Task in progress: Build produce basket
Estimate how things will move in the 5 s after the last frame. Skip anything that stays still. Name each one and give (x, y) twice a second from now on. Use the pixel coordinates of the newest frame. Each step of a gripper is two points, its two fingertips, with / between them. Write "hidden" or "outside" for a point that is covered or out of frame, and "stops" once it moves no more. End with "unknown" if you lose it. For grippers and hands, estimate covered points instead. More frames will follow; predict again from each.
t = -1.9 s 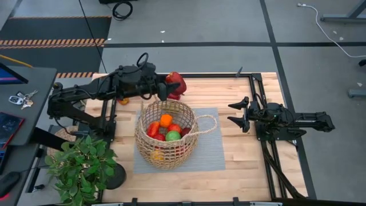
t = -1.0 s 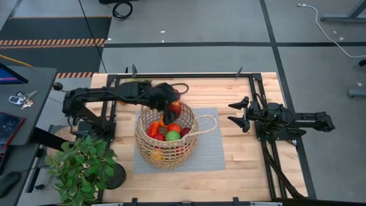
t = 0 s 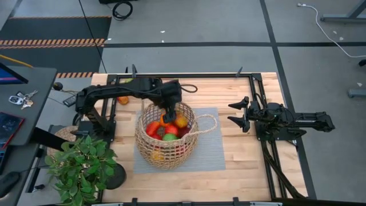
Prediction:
red-yellow apple: (123, 99) (123, 99) (123, 99) (123, 99) (123, 99) (124, 99) (125, 100) (129, 93) (137, 77) (147, 66) (166, 81)
robot's left gripper: (171, 102)/(175, 115) (152, 69)/(160, 80) (133, 69)/(144, 75) (121, 85)/(131, 91) (117, 93)/(127, 100) (117, 95)/(127, 102) (120, 98)/(128, 106) (121, 98)/(128, 105) (129, 82)/(136, 89) (145, 61)/(153, 69) (168, 75)/(171, 88)

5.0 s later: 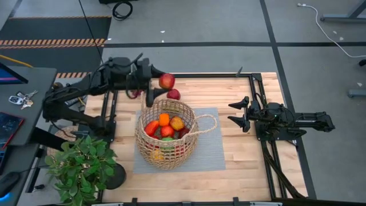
red-yellow apple: (166, 81) (170, 90) (173, 98) (175, 104) (175, 108) (175, 109) (175, 98) (174, 85) (178, 95) (181, 106) (178, 111)
robot's left gripper: (168, 75)/(171, 88) (172, 84)/(172, 99) (177, 91)/(174, 104) (181, 97)/(176, 105) (182, 104)/(176, 118) (181, 105)/(175, 118) (181, 98)/(178, 107) (174, 81)/(180, 90) (177, 88)/(181, 100) (182, 98)/(181, 110) (177, 104)/(174, 115)

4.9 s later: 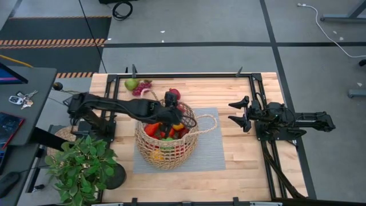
red-yellow apple: (178, 111) hidden hidden (177, 131) stops
robot's left gripper: (177, 103)/(175, 114) (176, 113)/(172, 124) (175, 116)/(172, 127) (175, 112)/(171, 125) (171, 85)/(174, 99) (145, 59)/(153, 67) (137, 67)/(143, 72) (132, 72)/(138, 75) (128, 74)/(136, 78) (125, 73)/(134, 76) (125, 71)/(134, 75)

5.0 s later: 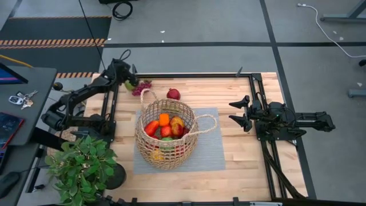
green pear: (132, 84) (132, 84) (132, 84) (131, 84) (131, 84) (131, 84) (132, 84) (132, 84) (130, 85) (127, 88) (125, 92)
robot's left gripper: (125, 71)/(134, 75) (130, 72)/(138, 76) (128, 76)/(135, 81) (124, 79)/(133, 84) (125, 78)/(133, 83) (127, 82)/(135, 88) (127, 77)/(135, 84) (127, 76)/(135, 81) (127, 78)/(134, 84) (126, 83)/(131, 87) (127, 87)/(131, 90)

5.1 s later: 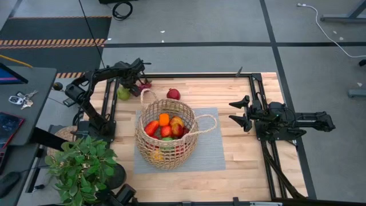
green pear: (124, 93) (124, 95) (121, 102) (123, 104) (121, 103) (122, 104) (130, 109) (126, 105) stops
robot's left gripper: (126, 86)/(131, 91) (123, 86)/(129, 93) (122, 96)/(127, 102) (123, 93)/(128, 102) (122, 94)/(128, 103) (118, 96)/(123, 105) (129, 99)/(135, 109) (124, 95)/(132, 103) (123, 98)/(129, 106) (120, 102)/(124, 111) (122, 102)/(126, 110)

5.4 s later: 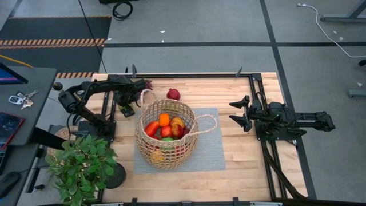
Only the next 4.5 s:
green pear: (125, 105) (133, 91) (150, 80) (163, 80) (167, 96) (170, 105) (171, 100) (172, 96) (172, 99) (173, 102)
robot's left gripper: (119, 105)/(123, 112) (125, 92)/(130, 99) (141, 71)/(146, 78) (162, 79)/(163, 89) (169, 94)/(165, 105) (170, 97)/(165, 107) (168, 94)/(167, 105) (171, 99)/(173, 106) (176, 103)/(177, 111) (165, 99)/(167, 109)

